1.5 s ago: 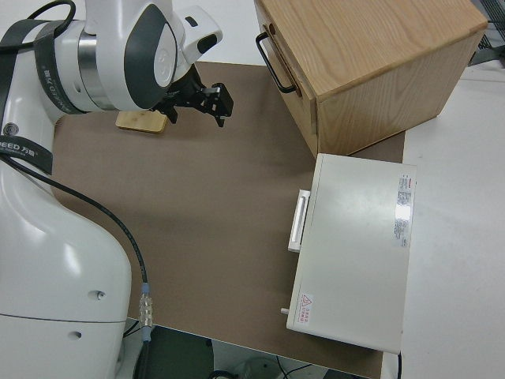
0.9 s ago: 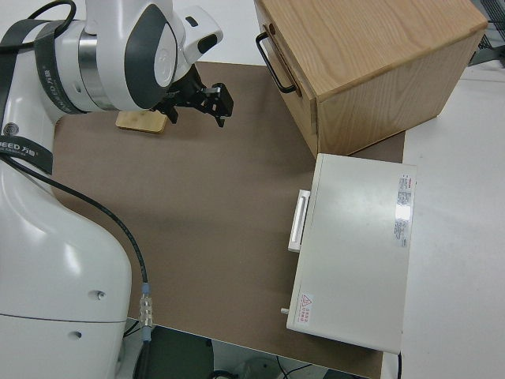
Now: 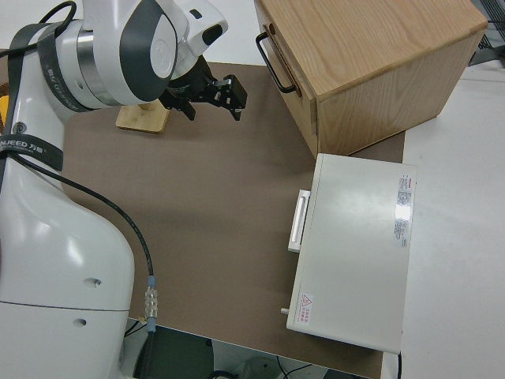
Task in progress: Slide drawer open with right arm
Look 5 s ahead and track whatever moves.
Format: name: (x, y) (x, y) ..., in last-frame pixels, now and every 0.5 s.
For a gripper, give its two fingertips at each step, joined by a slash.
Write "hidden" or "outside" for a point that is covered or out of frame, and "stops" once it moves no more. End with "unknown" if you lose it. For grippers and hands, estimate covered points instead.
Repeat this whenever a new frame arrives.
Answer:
robot's right gripper: (240, 117)/(197, 117) (245, 104)/(206, 113) (243, 81)/(214, 104) (224, 57)/(211, 90) (221, 40)/(219, 78) (228, 45)/(232, 77) (244, 45)/(249, 73) (259, 45)/(263, 71) (264, 44)/(269, 70) (272, 43)/(277, 68) (279, 53)/(280, 59)

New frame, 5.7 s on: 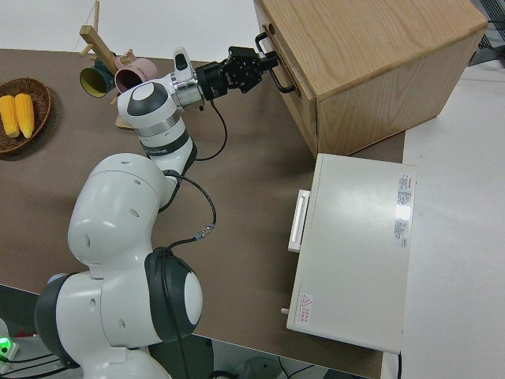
wooden drawer with black handle: (338, 41) (307, 55) (277, 69) (261, 76) (245, 82) (232, 88) stops
small green packet: hidden hidden (251, 97) (235, 104) (220, 111) (208, 116) stops
robot's right gripper: (276, 55)/(277, 60) (253, 65)/(254, 70) (215, 82)/(217, 87) (198, 89)/(200, 94) (181, 96)/(183, 101) (169, 102)/(172, 107) (165, 100)/(169, 110) (147, 92)/(162, 119) (143, 96)/(156, 120) (128, 104)/(129, 126) (133, 109)/(116, 124)

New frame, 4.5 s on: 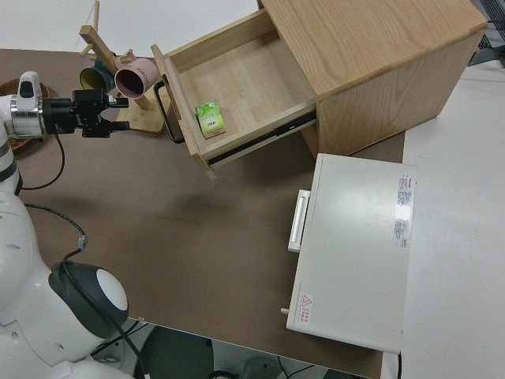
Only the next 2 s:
robot's right gripper: (129, 104)/(130, 125) (131, 110)/(116, 125) (147, 104)/(115, 106) (176, 100)/(135, 96) (212, 114)/(171, 108)

